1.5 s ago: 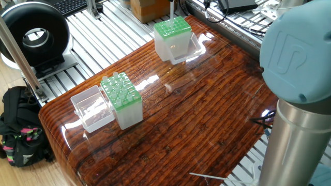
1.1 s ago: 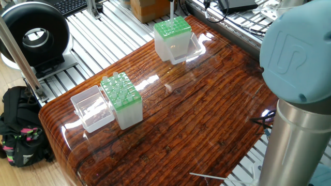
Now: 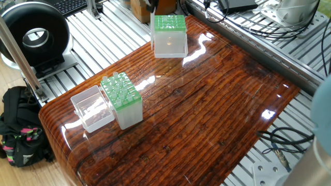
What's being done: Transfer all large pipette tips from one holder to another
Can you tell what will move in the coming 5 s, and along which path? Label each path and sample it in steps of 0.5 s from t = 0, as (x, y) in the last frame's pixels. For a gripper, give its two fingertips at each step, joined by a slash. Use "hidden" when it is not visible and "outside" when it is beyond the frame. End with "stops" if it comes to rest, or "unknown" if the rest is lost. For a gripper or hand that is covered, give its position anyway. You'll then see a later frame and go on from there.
clear large pipette tip: (153, 30) (151, 38) (149, 46) (143, 55) (133, 68) (132, 72) (132, 72) (132, 72) (132, 74) (134, 81) (133, 96)
gripper: (150, 12)/(150, 12) (152, 13)/(153, 13) (150, 26)/(150, 25) (139, 41)/(139, 41) (132, 53)/(132, 52) (132, 58)/(132, 58) (133, 61)/(134, 61) (133, 63)/(133, 62) (130, 65)/(135, 62) (128, 67)/(136, 62) (128, 67)/(135, 62)

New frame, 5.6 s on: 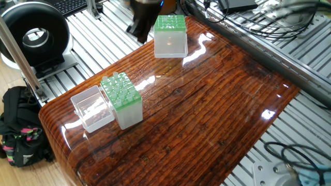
gripper: (139, 45)/(143, 41) (156, 30)/(159, 26) (165, 33)/(166, 30) (164, 30)/(166, 26) (163, 22)/(165, 17) (165, 23)/(167, 18) (161, 32)/(164, 27) (160, 36)/(163, 31) (162, 29)/(164, 24) (164, 23)/(166, 19) (164, 22)/(166, 17)

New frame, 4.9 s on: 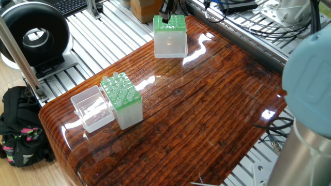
gripper: (164, 24)/(166, 20) (164, 22)/(166, 17) (164, 20)/(166, 16) (164, 16)/(166, 12) (165, 13)/(166, 9) (164, 14)/(166, 9) (164, 14)/(166, 10) (164, 15)/(166, 10) (164, 17)/(166, 12) (163, 18)/(164, 12) (161, 20)/(163, 14)

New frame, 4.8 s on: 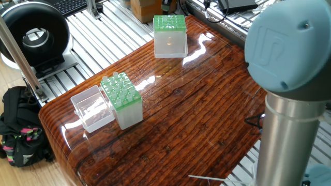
clear large pipette tip: (165, 34) (165, 34) (165, 34) (165, 34) (165, 34) (166, 33) (169, 29) (171, 28) (171, 27) (171, 27) (171, 25)
gripper: (163, 17)/(165, 11) (161, 20)/(163, 14) (162, 20)/(163, 14) (165, 22)/(165, 16) (165, 22)/(165, 17) (164, 23)/(165, 17) (164, 22)/(164, 19) (164, 19)/(165, 18) (168, 16)/(168, 15) (172, 12)/(172, 11) (175, 10)/(175, 9)

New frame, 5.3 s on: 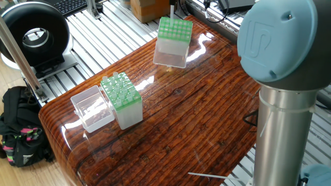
clear large pipette tip: (171, 22) (167, 18) (164, 14) (161, 9) (164, 10) (164, 10) (164, 10) (164, 10) (167, 10) (171, 10) (172, 11)
translucent tip holder with green rack and hinged lid: (173, 41) (170, 37) (163, 34) (155, 30) (163, 28) (163, 28) (163, 28) (163, 28) (166, 33) (169, 38) (172, 43)
gripper: (170, 5)/(170, 5) (164, 1)/(164, 0) outside outside (165, 1)/(165, 1) (167, 2)/(167, 2) outside outside outside outside outside

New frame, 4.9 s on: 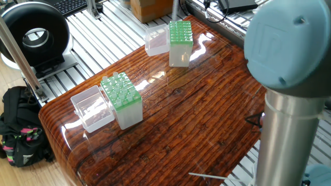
clear large pipette tip: (175, 10) (162, 13) (158, 11) (158, 11) (158, 11) (136, 30) (136, 42) (134, 50) (130, 56) (125, 61) (125, 66)
gripper: outside outside outside (137, 5)/(137, 5) (133, 7)/(133, 6) (133, 13)/(134, 13) (135, 27)/(135, 27) (133, 33)/(133, 33) (130, 43)/(130, 43) (124, 45)/(125, 45) (126, 50)/(126, 50)

